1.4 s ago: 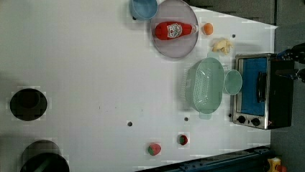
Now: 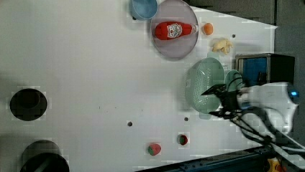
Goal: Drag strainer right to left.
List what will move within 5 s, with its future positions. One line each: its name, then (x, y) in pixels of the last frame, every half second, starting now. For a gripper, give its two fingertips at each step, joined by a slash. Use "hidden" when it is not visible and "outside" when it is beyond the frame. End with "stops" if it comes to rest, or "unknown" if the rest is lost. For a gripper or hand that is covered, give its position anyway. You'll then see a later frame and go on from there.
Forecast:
green oval strainer: (204, 86) (204, 87) (198, 90) (194, 92) (189, 91) (180, 95) (171, 98) (161, 98) (151, 97) (140, 97) (130, 97)
black robot gripper: (201, 95)/(209, 113) (194, 79)/(194, 99) (179, 82)/(182, 102) (176, 83)/(179, 103) (176, 82)/(180, 102) (169, 88)/(173, 109) (159, 89)/(162, 112) (148, 87)/(150, 111) (136, 86)/(138, 110) (123, 86)/(125, 111) (112, 87)/(114, 111)

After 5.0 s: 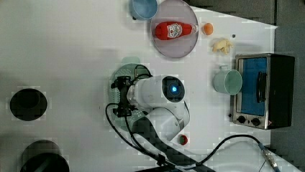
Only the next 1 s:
green oval strainer: (131, 97) (123, 94) (115, 92)
black robot gripper: (112, 86)/(113, 111) (116, 91)/(121, 117) (121, 95)/(129, 124)

